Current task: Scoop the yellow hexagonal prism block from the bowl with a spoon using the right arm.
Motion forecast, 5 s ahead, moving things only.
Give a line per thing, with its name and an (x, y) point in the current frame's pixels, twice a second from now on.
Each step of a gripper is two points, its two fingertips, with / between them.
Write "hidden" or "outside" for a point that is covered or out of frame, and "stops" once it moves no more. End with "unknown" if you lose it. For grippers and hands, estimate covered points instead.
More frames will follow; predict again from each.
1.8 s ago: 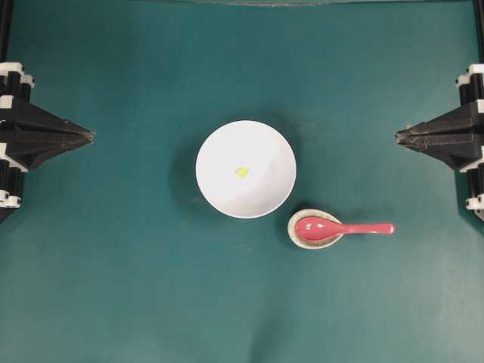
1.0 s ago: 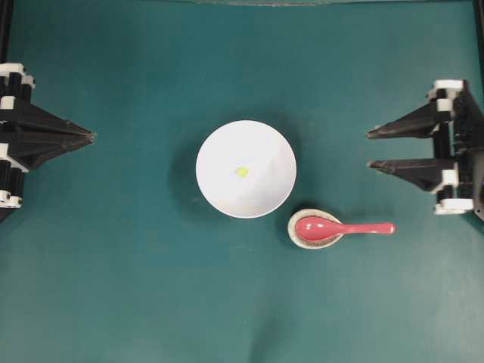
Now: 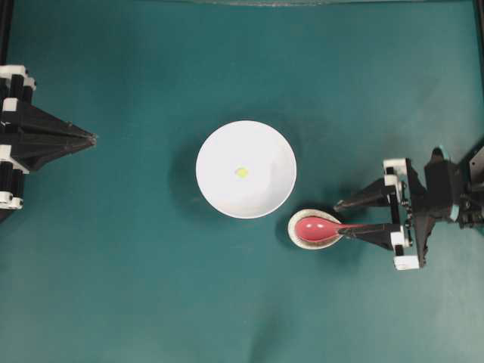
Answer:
right gripper: (334, 206)/(337, 231) (343, 212)/(345, 237) (346, 214)/(347, 237) (347, 220)/(348, 236) (348, 220)/(349, 236) (348, 218)/(350, 237) (349, 216)/(350, 240) (345, 214)/(347, 238) (344, 213)/(345, 235) (344, 215)/(346, 233) (345, 218)/(346, 232)

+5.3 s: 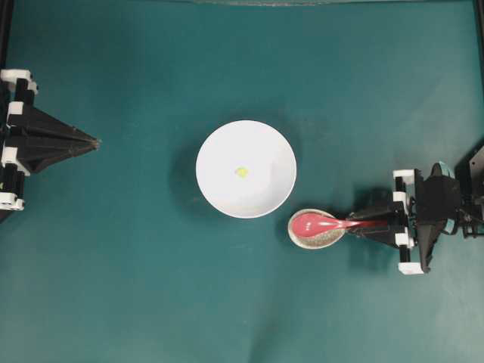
red spoon: (335, 224) (336, 226) (337, 228) (337, 228) (337, 228) (337, 228) (337, 228) (332, 221) (319, 201) (307, 179) (296, 151)
right gripper: (346, 219)/(346, 231) (346, 218)/(347, 235) (347, 216)/(348, 239) (346, 216)/(347, 239) (346, 217)/(346, 239) (345, 219)/(346, 237) (345, 221)/(346, 235) (341, 214)/(342, 226) (332, 193)/(331, 206) (322, 170)/(321, 182) (311, 142)/(310, 153)

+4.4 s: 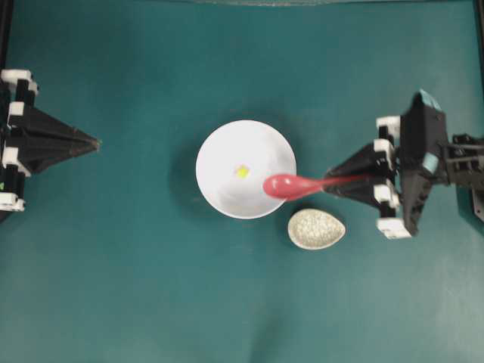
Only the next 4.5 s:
red spoon: (309, 185) (298, 149) (284, 160) (278, 164) (267, 167) (244, 167) (234, 165) (229, 155) (245, 130) (260, 125)
yellow hexagonal block: (242, 172) (242, 172) (242, 172) (242, 172) (238, 172) (215, 173) (207, 169) (205, 158) (220, 131) (235, 125)
right gripper: (324, 176)/(323, 188) (314, 141)/(313, 151) (296, 150)/(297, 159) (290, 154)/(292, 162) (280, 157)/(282, 165) (257, 156)/(257, 166) (247, 155)/(248, 164) (244, 145)/(244, 155) (262, 122)/(261, 135) (276, 117)/(276, 132)

